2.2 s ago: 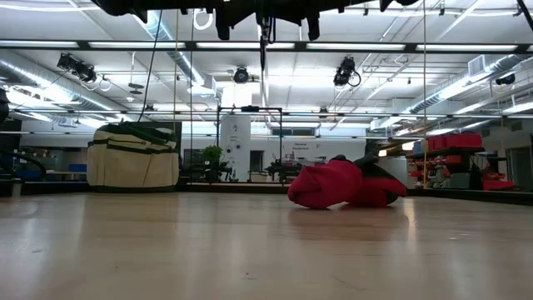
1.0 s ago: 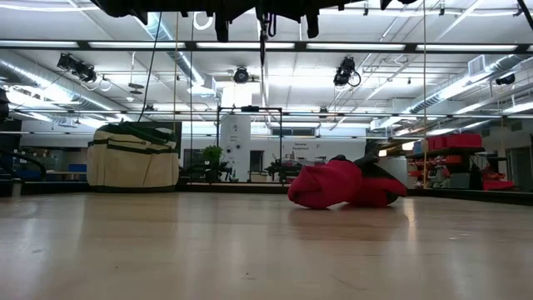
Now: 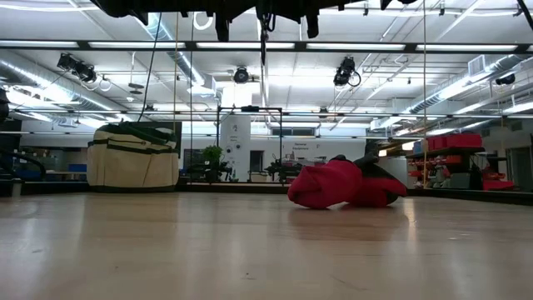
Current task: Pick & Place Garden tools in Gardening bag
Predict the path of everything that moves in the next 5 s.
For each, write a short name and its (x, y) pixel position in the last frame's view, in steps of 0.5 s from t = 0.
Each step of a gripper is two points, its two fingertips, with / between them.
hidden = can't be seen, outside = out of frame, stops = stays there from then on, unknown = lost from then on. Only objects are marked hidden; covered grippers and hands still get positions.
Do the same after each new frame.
dark pruning shears: (264, 32) (264, 32) (261, 31) (253, 30) (243, 29) (226, 27) (217, 38) (198, 72) (179, 74) (157, 74) (146, 85)
robot's left gripper: outside outside outside outside outside outside (227, 16)/(227, 11) (209, 55)/(212, 52) (190, 57)/(193, 55) (170, 56)/(173, 54) (161, 72)/(164, 71)
robot's right gripper: (258, 3)/(260, 8) outside/(259, 7) outside/(263, 13) outside/(277, 1) outside outside outside outside stops

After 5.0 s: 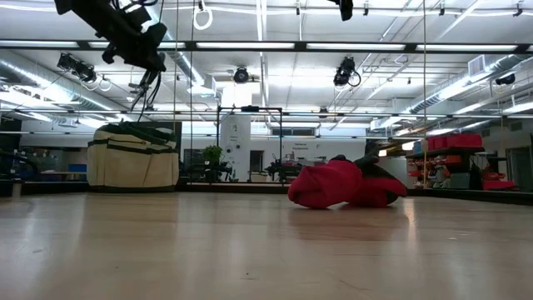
dark pruning shears: (146, 85) (152, 98) (154, 105) (155, 109) (155, 113) (156, 117) (157, 118) (157, 118) (156, 119) hidden hidden
robot's left gripper: (161, 72)/(164, 71) (166, 87)/(170, 86) (170, 98)/(173, 98) (169, 97)/(173, 97) (168, 100)/(172, 100) (169, 111)/(173, 111) (169, 110)/(173, 111) (169, 110)/(173, 111) (169, 111)/(173, 111) (167, 111)/(173, 111) (163, 114)/(175, 114)

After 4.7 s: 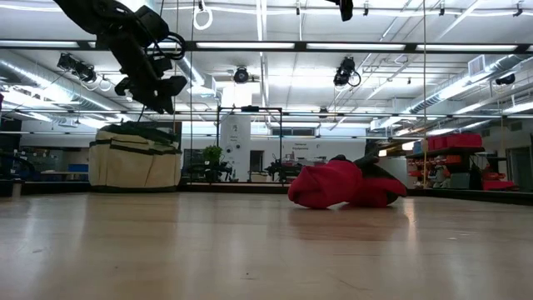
robot's left gripper: (163, 113)/(172, 114) (167, 112)/(178, 112) (187, 94)/(196, 92) (208, 86)/(211, 84) (221, 68)/(221, 67) (212, 24)/(212, 24) outside outside outside outside outside
robot's right gripper: outside outside outside outside outside outside outside outside (328, 0)/(328, 0) (329, 2)/(329, 2) (334, 13)/(334, 13)

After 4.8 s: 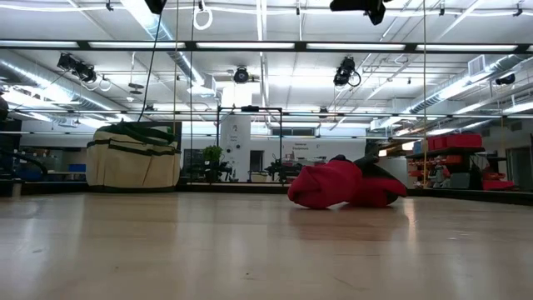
robot's right gripper: (331, 7)/(331, 7) (339, 20)/(339, 20) (339, 38)/(339, 39) (339, 71)/(337, 76) (345, 100)/(335, 108) (360, 109)/(343, 117) (371, 127)/(350, 132) (373, 149)/(349, 148) (379, 150)/(352, 149) (381, 151)/(355, 150) (400, 135)/(369, 138)

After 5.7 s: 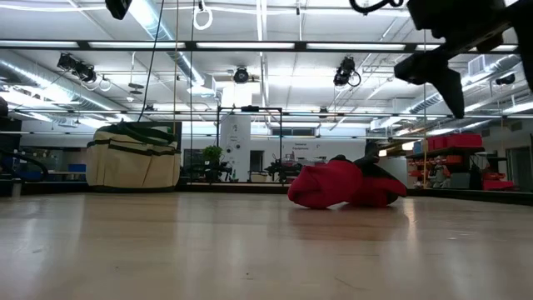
robot's right gripper: outside/(461, 118) outside/(508, 106) outside outside outside outside outside outside outside outside outside

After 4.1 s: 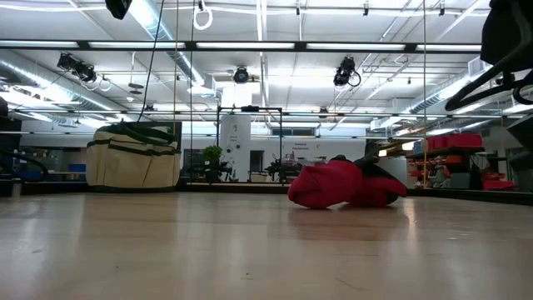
robot's right gripper: outside outside outside outside outside outside outside outside outside outside (477, 140)/(467, 141)

